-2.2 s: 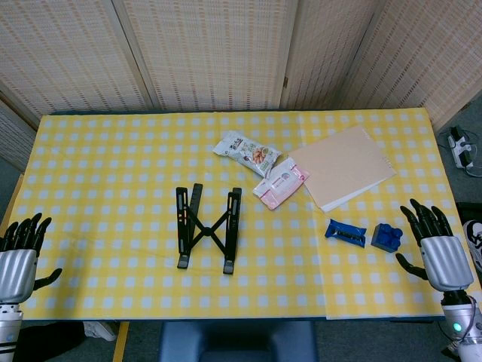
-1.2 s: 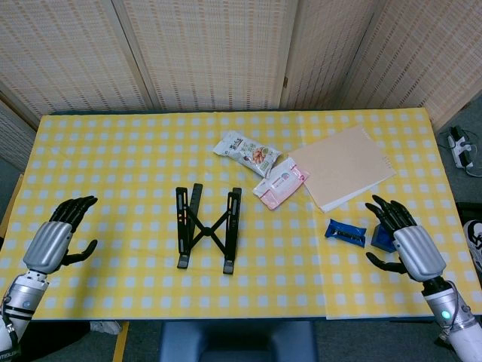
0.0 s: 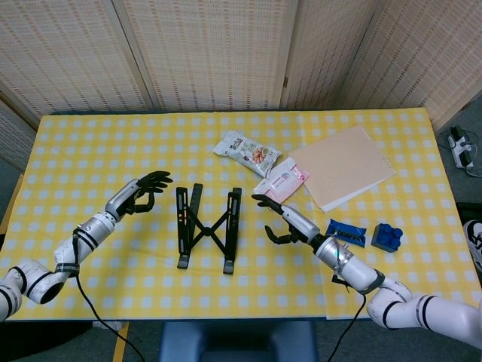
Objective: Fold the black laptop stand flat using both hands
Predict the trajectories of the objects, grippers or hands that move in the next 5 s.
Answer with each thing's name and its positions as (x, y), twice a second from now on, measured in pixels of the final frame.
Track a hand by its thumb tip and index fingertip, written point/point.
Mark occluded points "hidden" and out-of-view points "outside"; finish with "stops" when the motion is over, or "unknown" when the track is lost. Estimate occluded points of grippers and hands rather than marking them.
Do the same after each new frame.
black laptop stand: (209, 228) (208, 229) (207, 231) (206, 236) stops
left robot hand: (151, 193)/(172, 180) (165, 198)/(185, 184) (165, 202)/(187, 193) (155, 223)/(179, 217) (151, 232)/(175, 227) (153, 228)/(177, 223) (154, 224)/(178, 218) (149, 218)/(175, 207) (145, 228)/(168, 223) (160, 243)/(178, 237) (167, 248)/(183, 239)
right robot hand: (266, 226)/(252, 196) (253, 225)/(236, 196) (250, 236)/(228, 207) (254, 257)/(230, 226) (254, 261)/(230, 231) (243, 259)/(221, 236) (242, 265)/(221, 244) (246, 262)/(224, 241) (255, 250)/(231, 225) (260, 241)/(237, 216) (261, 241)/(240, 216)

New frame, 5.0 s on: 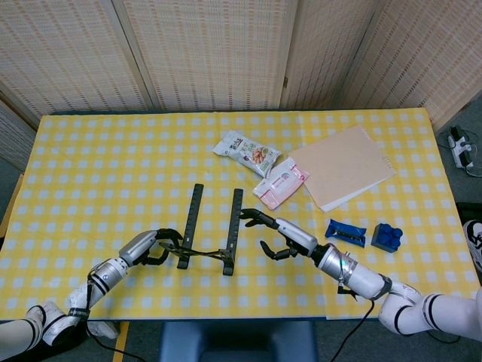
left robot hand: (167, 248)/(183, 239) (171, 261)/(182, 244) (172, 266)/(182, 249) (173, 268)/(183, 251) (175, 268)/(185, 252) (173, 269)/(184, 252) (164, 261)/(176, 240) (150, 246)/(158, 223) (138, 236)/(146, 211) (138, 222)/(149, 192) (159, 219)/(172, 183)
right robot hand: (261, 241)/(240, 216) (262, 243)/(239, 219) (265, 244)/(242, 219) (267, 245)/(244, 220) (267, 246)/(244, 221) (261, 251)/(241, 233) (242, 257)/(225, 233) (228, 255)/(217, 206) (231, 223)/(228, 176) (252, 240)/(227, 203) (253, 251)/(223, 222)

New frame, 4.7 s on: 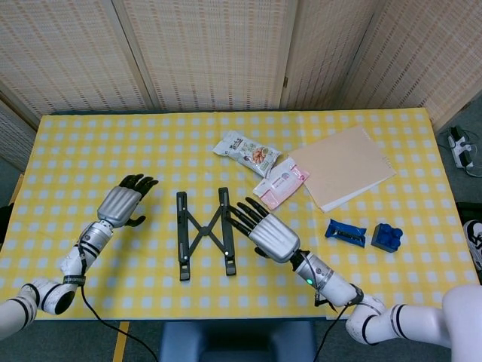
black laptop stand: (206, 234) (206, 234) (206, 234) (206, 234) (205, 234) (203, 236) (199, 240) stops
left robot hand: (145, 217)/(158, 182) (168, 220)/(181, 184) (174, 222)/(187, 186) (175, 223)/(187, 188) (178, 225)/(190, 190) (183, 229)/(193, 193) (182, 229)/(192, 193) (160, 216)/(163, 176) (146, 212)/(146, 170) (142, 214)/(141, 172) (140, 216)/(139, 175)
right robot hand: (255, 250)/(226, 219) (252, 252)/(222, 224) (244, 252)/(215, 226) (237, 249)/(210, 224) (232, 248)/(204, 223) (225, 249)/(196, 223) (213, 253)/(183, 232) (211, 262)/(181, 248) (211, 265)/(175, 252) (211, 265)/(171, 252) (208, 265)/(178, 254)

